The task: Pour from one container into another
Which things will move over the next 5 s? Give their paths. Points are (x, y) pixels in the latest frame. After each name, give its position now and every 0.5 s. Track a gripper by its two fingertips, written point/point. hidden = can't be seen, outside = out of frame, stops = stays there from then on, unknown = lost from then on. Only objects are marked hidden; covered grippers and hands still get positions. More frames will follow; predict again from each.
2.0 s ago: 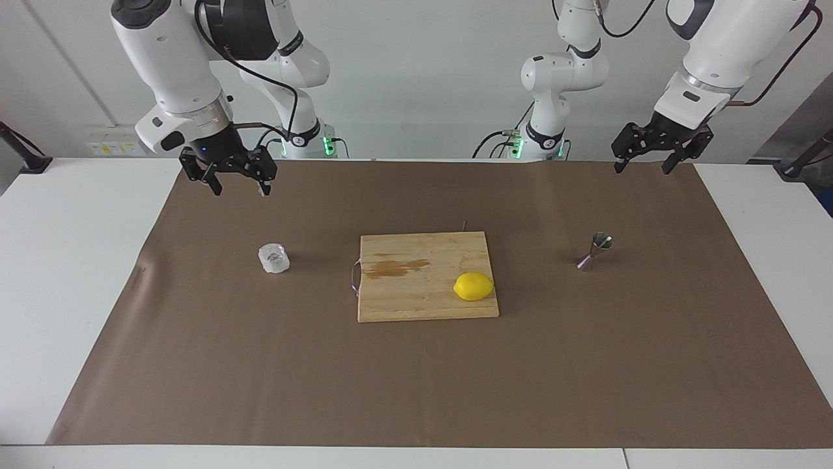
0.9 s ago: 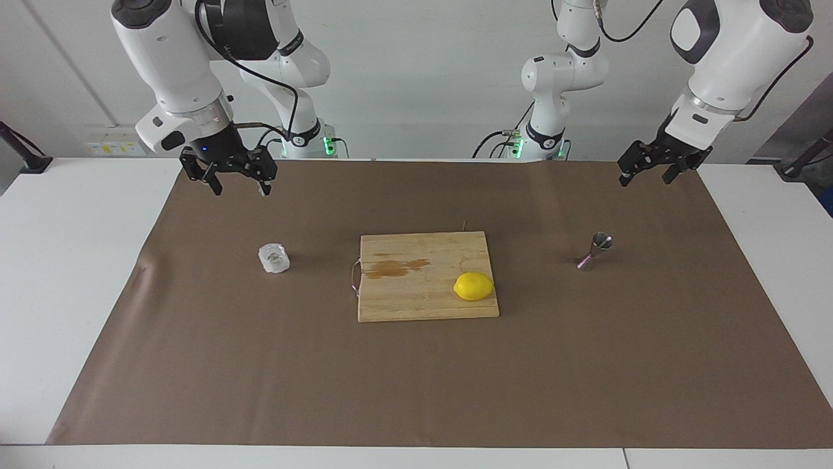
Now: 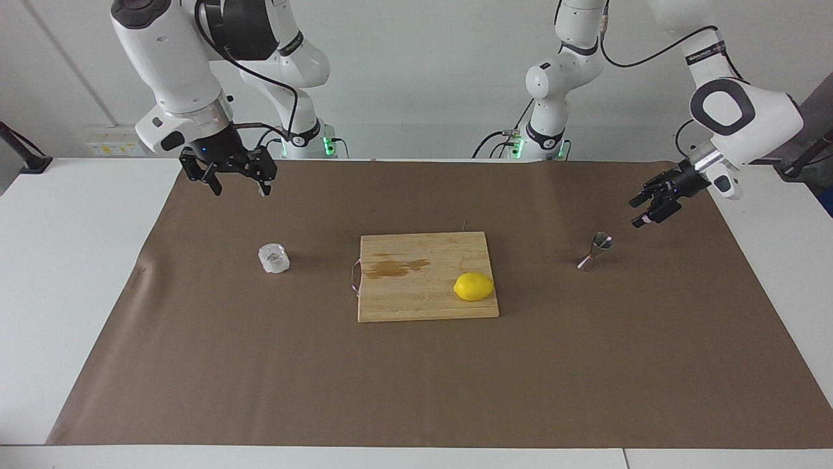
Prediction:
robot's left gripper: (637, 225)/(634, 207) (644, 236)/(618, 211) (628, 246)/(599, 222) (621, 251)/(590, 228) (622, 252)/(591, 229) (618, 253)/(587, 230) (616, 253)/(587, 233) (614, 253)/(588, 235) stops

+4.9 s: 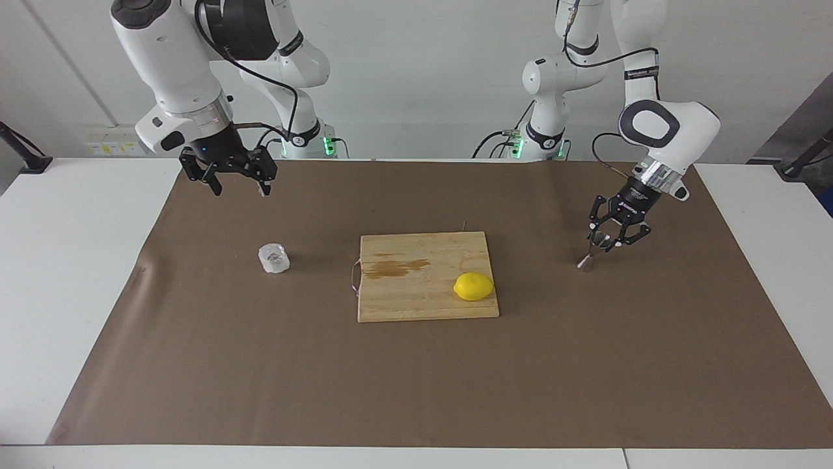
metal jigger: (595, 251) (591, 249) (549, 243) (497, 240) (435, 251) (398, 257) (389, 258) stops
robot's left gripper: (608, 252)/(592, 240) (605, 249)/(590, 237) (584, 245)/(569, 230) (500, 237)/(488, 221) (432, 242)/(421, 226) (400, 259)/(389, 245) (397, 259)/(387, 245) (398, 261)/(384, 242) (396, 257)/(379, 231) (411, 247)/(403, 221) (456, 256)/(453, 230)
robot's right gripper: (221, 192)/(266, 191) (221, 192)/(266, 191) (221, 192)/(266, 191) (221, 192)/(266, 191) (222, 192)/(267, 191) (230, 195)/(276, 189) (228, 209)/(269, 190) (228, 234)/(257, 206) (233, 246)/(255, 216) (243, 257)/(258, 227) (250, 267)/(262, 237)

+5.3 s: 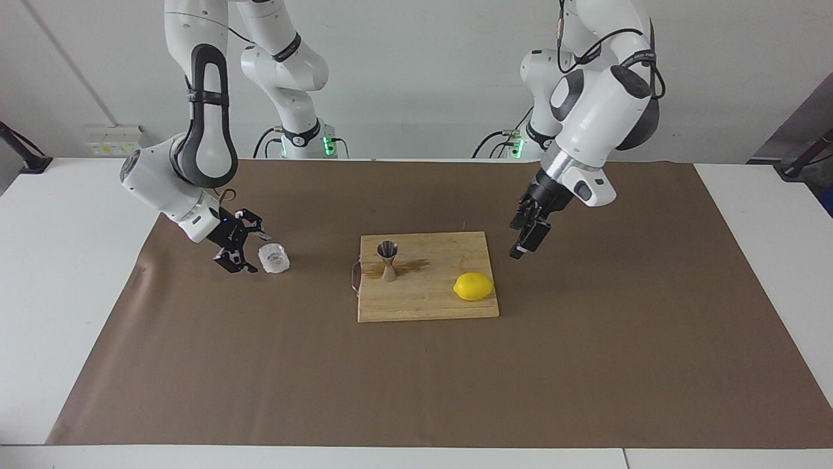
small clear glass: (273, 258) (273, 258) (273, 260) (283, 259) (310, 254) (340, 243) (357, 234) (361, 237) (365, 242) stops
robot's left gripper: (515, 255)/(513, 229) (579, 256)/(586, 233) (629, 249)/(651, 234) (633, 219)/(673, 216) (642, 182)/(688, 181) (628, 183)/(672, 183) (623, 179)/(666, 180) (622, 177)/(666, 177) stops
robot's right gripper: (256, 270)/(268, 241) (269, 276)/(280, 246) (274, 278)/(284, 253) (280, 276)/(286, 261) (314, 269)/(321, 253) (339, 262)/(348, 246) (346, 248)/(353, 232) (357, 252)/(360, 237) (364, 256)/(364, 241) stops

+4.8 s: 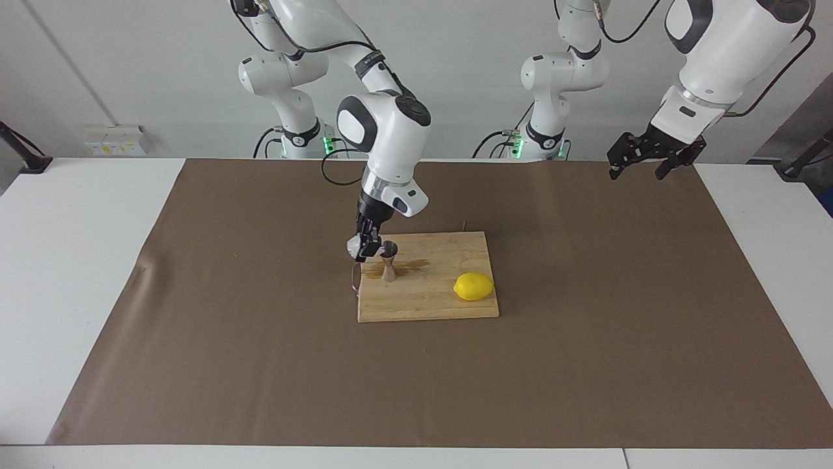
small clear glass: (366, 246) (367, 244) (369, 243) (371, 241) (370, 240) (360, 241) (327, 251) (292, 256) (267, 257) stops
robot's right gripper: (360, 260)/(358, 246) (362, 259)/(359, 244) (362, 257)/(359, 242) (367, 254)/(366, 239) (365, 253)/(365, 238) (354, 255)/(356, 239) (322, 264)/(325, 246) (292, 273)/(295, 256) (267, 272)/(270, 256) (270, 272)/(274, 255) (266, 275)/(273, 247)

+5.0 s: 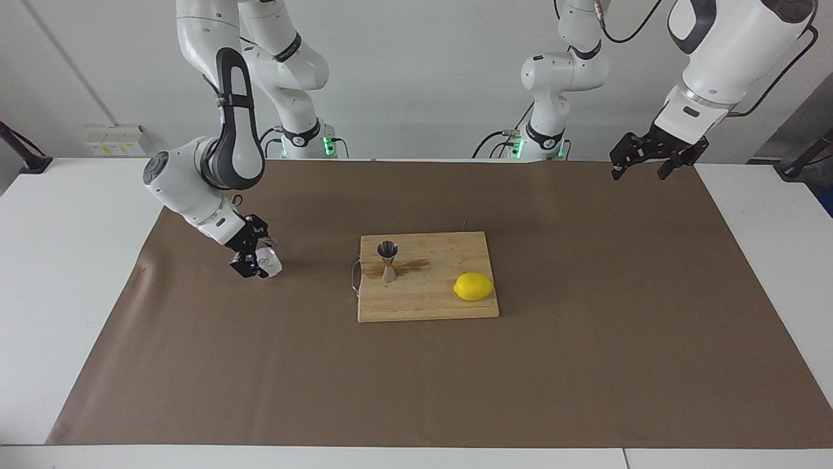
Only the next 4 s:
robot's right gripper: (266, 275)/(273, 247) (269, 261)/(281, 232) (247, 240)/(272, 211) (228, 228)/(270, 204) (223, 194)/(273, 184) (215, 174)/(262, 175) (212, 177)/(258, 178) stops

